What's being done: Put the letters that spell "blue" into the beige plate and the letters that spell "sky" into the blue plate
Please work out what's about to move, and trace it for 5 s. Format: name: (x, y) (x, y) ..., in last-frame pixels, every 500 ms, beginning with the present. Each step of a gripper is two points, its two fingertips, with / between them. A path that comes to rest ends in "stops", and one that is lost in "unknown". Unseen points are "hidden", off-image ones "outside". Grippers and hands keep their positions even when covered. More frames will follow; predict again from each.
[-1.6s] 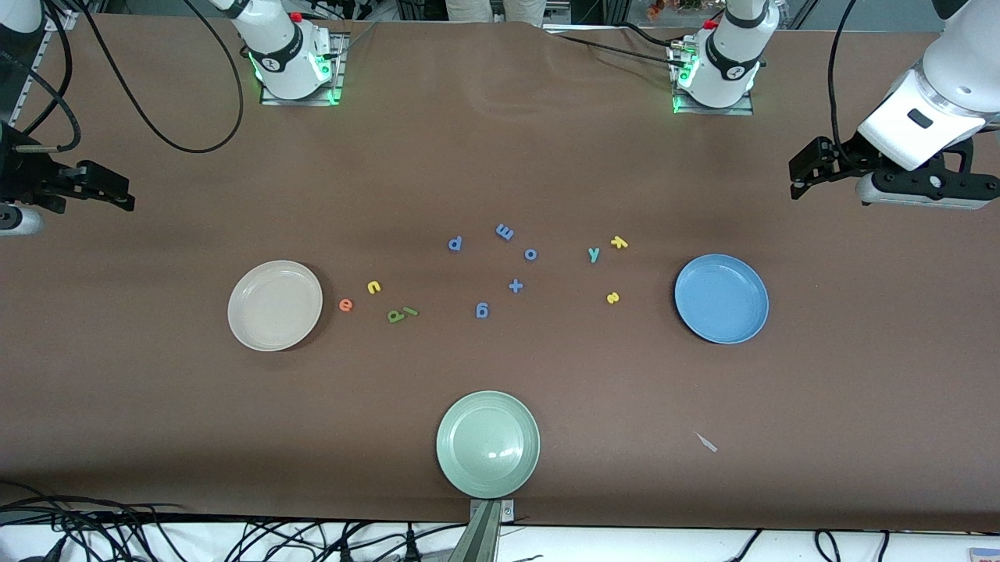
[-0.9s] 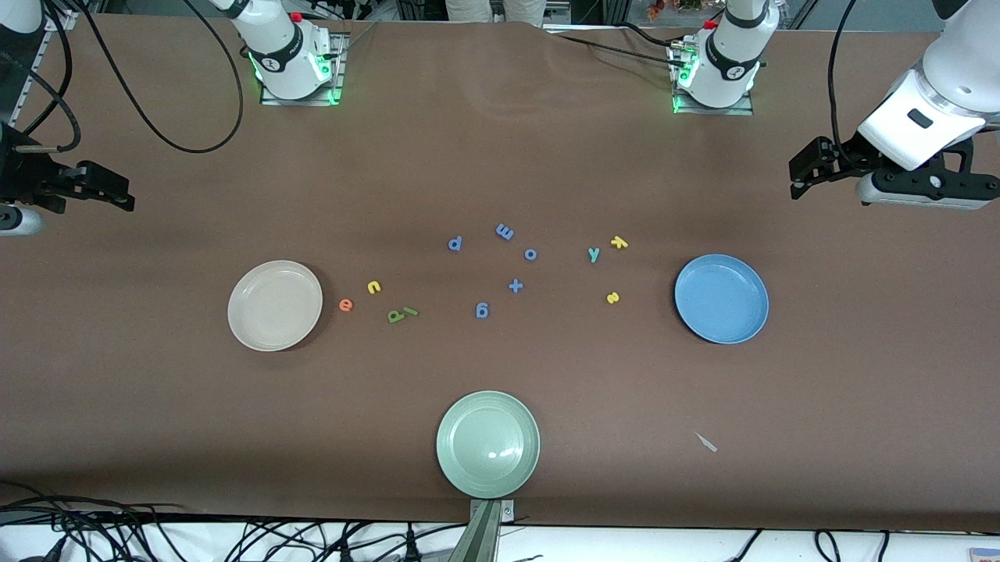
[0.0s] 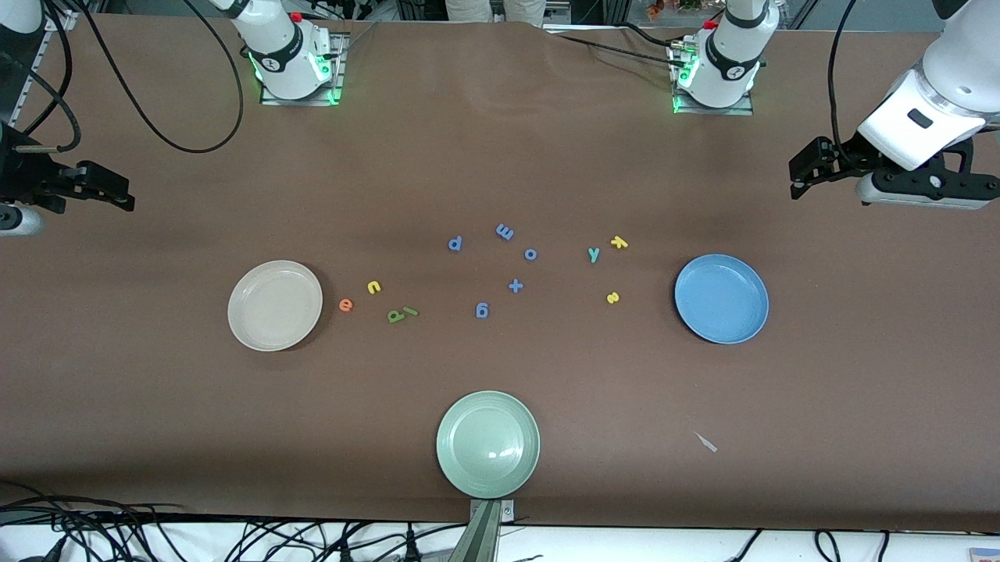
robot's left gripper: (794, 193)/(859, 199) (794, 193)/(859, 199) (794, 193)/(858, 199) (794, 193)/(858, 199) (794, 193)/(859, 199) (797, 194)/(861, 199) (798, 194)/(862, 199) (798, 194)/(862, 199) (767, 202)/(828, 210) (690, 230)/(742, 243) (619, 253)/(661, 272)
robot's right gripper: (68, 208)/(130, 206) (68, 208)/(130, 206) (68, 208)/(131, 206) (69, 209)/(131, 206) (60, 209)/(123, 208) (63, 210)/(126, 209) (63, 210)/(127, 208) (62, 209)/(126, 207) (96, 217)/(157, 212) (216, 266)/(268, 263) (287, 296)/(331, 292)

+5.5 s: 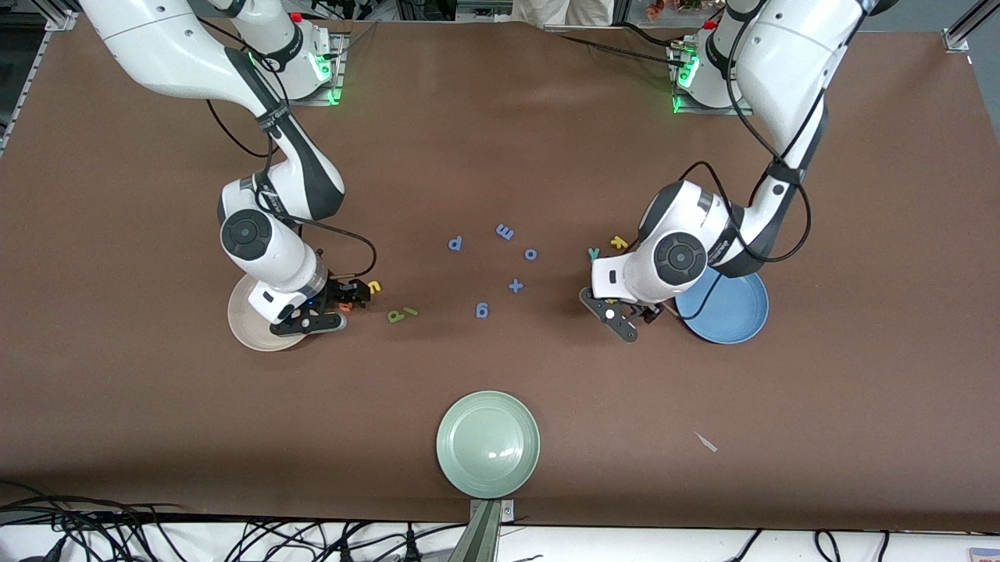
orange letter e: (345, 304) hidden hidden hidden hidden (325, 308) hidden (308, 309) stops
yellow letter s: (612, 297) hidden (612, 297) hidden hidden hidden hidden (705, 297) stops
robot's left gripper: (602, 281)/(632, 310) (604, 284)/(630, 315) (603, 285)/(621, 308) (609, 294)/(615, 302) (646, 291)/(653, 299) (709, 293)/(717, 299) (700, 288)/(713, 297) (666, 264)/(708, 278) (616, 255)/(657, 245) (604, 251)/(636, 231) (603, 246)/(631, 226)
robot's right gripper: (321, 310)/(361, 305) (328, 314)/(366, 310) (327, 312)/(360, 309) (333, 308)/(358, 306) (341, 307)/(353, 306) (318, 308)/(331, 307) (287, 306)/(301, 305) (314, 298)/(337, 298) (352, 292)/(375, 293) (361, 290)/(383, 291) (365, 287)/(379, 287)

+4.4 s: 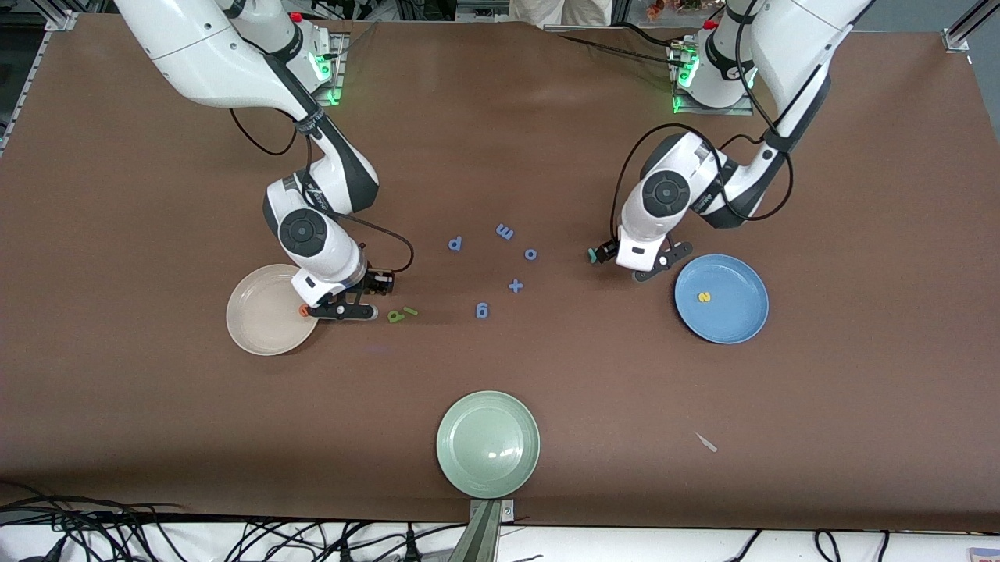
robot's left gripper: (606, 255)/(640, 235) (601, 247)/(631, 225) (609, 245)/(627, 232) (618, 244)/(625, 239) (625, 246)/(633, 240) (667, 264)/(677, 259) (726, 290)/(736, 287) (718, 299)/(747, 292) (673, 278)/(717, 271) (599, 249)/(640, 254) (583, 251)/(613, 259)
robot's right gripper: (361, 291)/(383, 292) (363, 286)/(381, 287) (349, 294)/(362, 294) (281, 305)/(296, 303) (312, 301)/(339, 302) (366, 317)/(391, 323) (381, 318)/(404, 327) (383, 308)/(405, 318) (389, 310)/(398, 315) (378, 310)/(386, 313) (373, 311)/(384, 316)

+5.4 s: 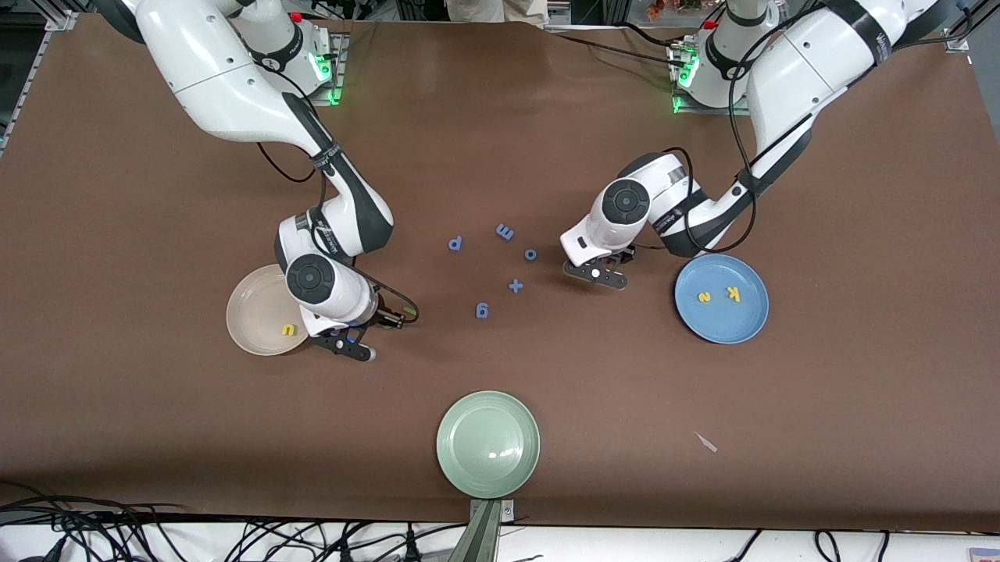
robot's left gripper: (580, 250)/(607, 258) (590, 255)/(599, 257) (607, 259)/(613, 261) (652, 272)/(658, 273) (718, 295)/(725, 297) (724, 309)/(735, 313) (714, 306)/(755, 320) (741, 281)/(796, 291) (802, 267)/(869, 274) (810, 254)/(874, 257) (799, 237)/(861, 237)
robot's right gripper: (375, 316)/(394, 322) (379, 319)/(396, 325) (381, 320)/(394, 325) (382, 321)/(393, 325) (364, 317)/(375, 320) (285, 310)/(298, 310) (294, 304)/(313, 305) (333, 304)/(355, 310) (386, 314)/(409, 323) (396, 312)/(418, 320) (401, 309)/(420, 316)

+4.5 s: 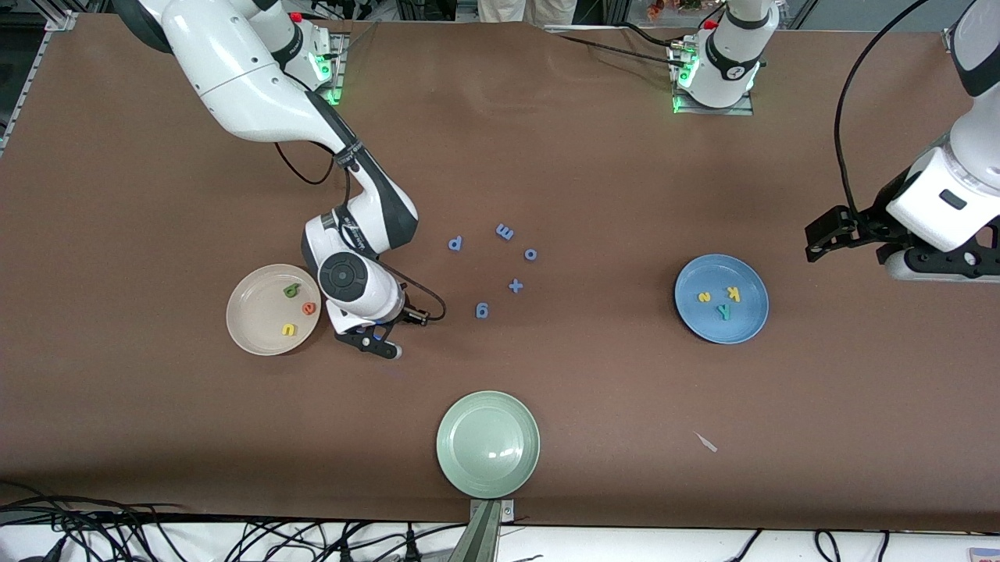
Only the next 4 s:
robot's left gripper: (810, 254)/(875, 257) (799, 238)/(861, 238) (797, 217)/(858, 215) (799, 216)/(859, 215) (795, 214)/(853, 214) (797, 208)/(855, 208) stops
robot's right gripper: (395, 312)/(418, 320) (400, 309)/(420, 316) (403, 310)/(417, 315) (334, 313)/(351, 315) (255, 294)/(283, 295) (219, 279)/(269, 279) (156, 228)/(215, 229) (111, 200)/(173, 200) (121, 193)/(181, 192)

